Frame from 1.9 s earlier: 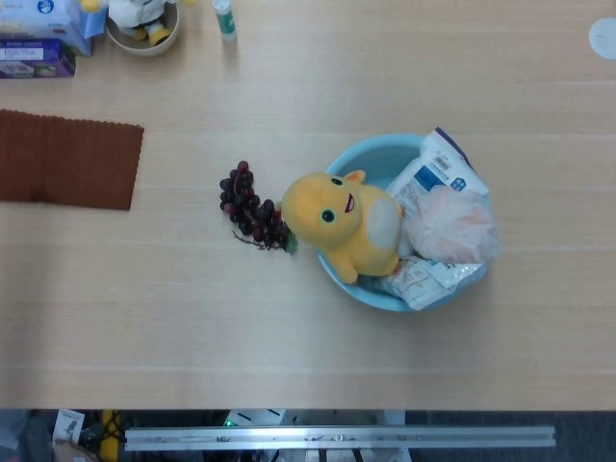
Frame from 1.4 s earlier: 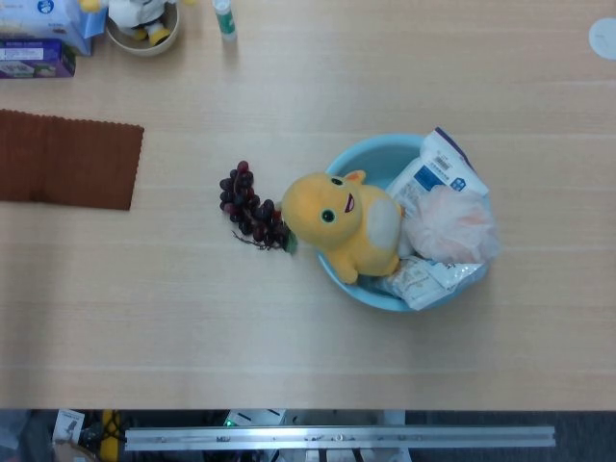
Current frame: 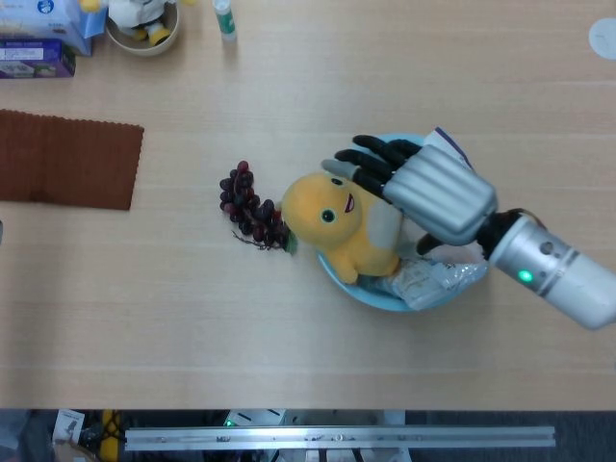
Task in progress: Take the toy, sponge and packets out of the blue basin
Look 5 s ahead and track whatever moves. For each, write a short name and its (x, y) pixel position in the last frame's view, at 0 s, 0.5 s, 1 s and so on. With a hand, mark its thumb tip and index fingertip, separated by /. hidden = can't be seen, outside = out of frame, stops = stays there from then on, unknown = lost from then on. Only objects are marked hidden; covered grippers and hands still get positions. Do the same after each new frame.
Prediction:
yellow plush toy: (344, 223) (350, 228) (359, 236) (396, 167) (469, 74) (439, 55) (356, 58) (320, 60) (322, 71) stops
silver and green packet: (430, 279) (432, 284) (436, 290) stops
right robot hand: (398, 249)/(323, 165) (357, 243)/(302, 180) (332, 235)/(305, 201) (372, 167)/(347, 128) (445, 66)/(432, 17) (446, 48)/(440, 0) (425, 92)/(404, 15) (454, 175)/(402, 77) (504, 245)/(435, 163) (480, 258)/(421, 203) (456, 239)/(417, 203)

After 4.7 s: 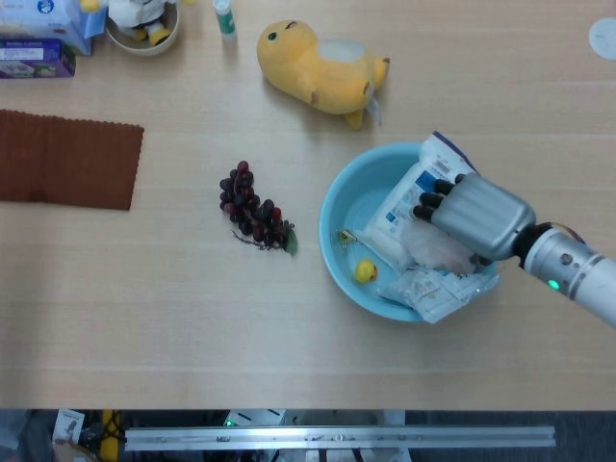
pink mesh bath sponge: (448, 236) (440, 217) (506, 92) (512, 61) (465, 85) (475, 87) (475, 87) (475, 87) (475, 87) (475, 87) (479, 84)
silver and green packet: (437, 291) (437, 291) (437, 291) (437, 291) (437, 291) (437, 291) (437, 291) (432, 284) (430, 224) (458, 125) (468, 79)
right robot hand: (464, 260)/(415, 218) (449, 220)/(420, 191) (519, 106)/(502, 65) (528, 78)/(502, 0) (503, 174)/(455, 72) (508, 273)/(434, 190) (486, 305)/(407, 234) (458, 302)/(403, 262) (451, 239)/(418, 207) (477, 145)/(455, 100) (487, 93)/(472, 33)

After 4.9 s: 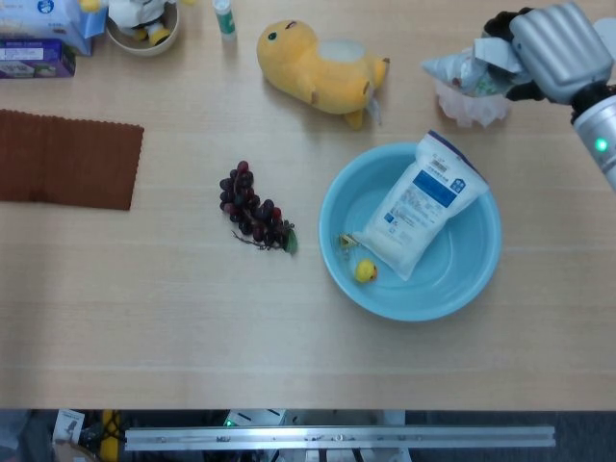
pink mesh bath sponge: (475, 87) (497, 73) (499, 68) stops
silver and green packet: (480, 69) (421, 115) (432, 119) (437, 120) (437, 120) (437, 120) (437, 120) (437, 120) (433, 117) (428, 115) (427, 116)
white and blue packet: (421, 205) (421, 207) (421, 207) (421, 207) (421, 207) (421, 207) (421, 209) (425, 212) (420, 189) (427, 146) (465, 82)
gold binder clip: (346, 243) (346, 244) (346, 244) (346, 244) (346, 244) (346, 244) (346, 244) (346, 244) (354, 248) (362, 252) (362, 252)
right robot hand: (494, 90)/(482, 41) (458, 102)/(433, 1) (473, 178)/(411, 94) (468, 220)/(394, 164) (452, 234)/(382, 196) (438, 235)/(372, 198) (431, 235)/(364, 198) (426, 232)/(381, 211) (432, 209)/(389, 190) (451, 170)/(406, 145) (482, 111)/(447, 63)

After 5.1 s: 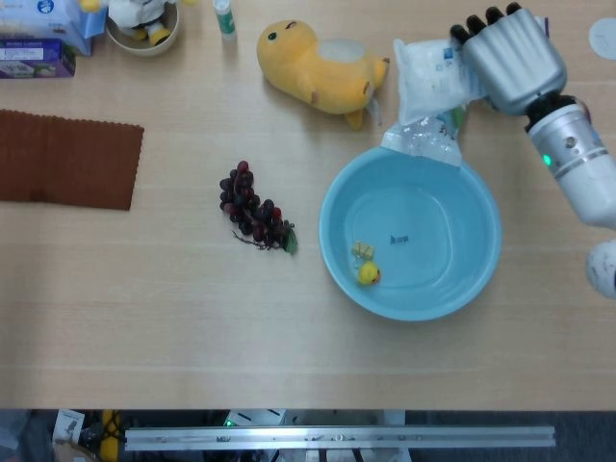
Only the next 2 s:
pink mesh bath sponge: (500, 65) (513, 55) (521, 51) stops
white and blue packet: (472, 70) (452, 72) (457, 63) stops
right robot hand: (486, 101)/(454, 48) (475, 114)/(429, 26) (548, 125)/(517, 31) outside outside

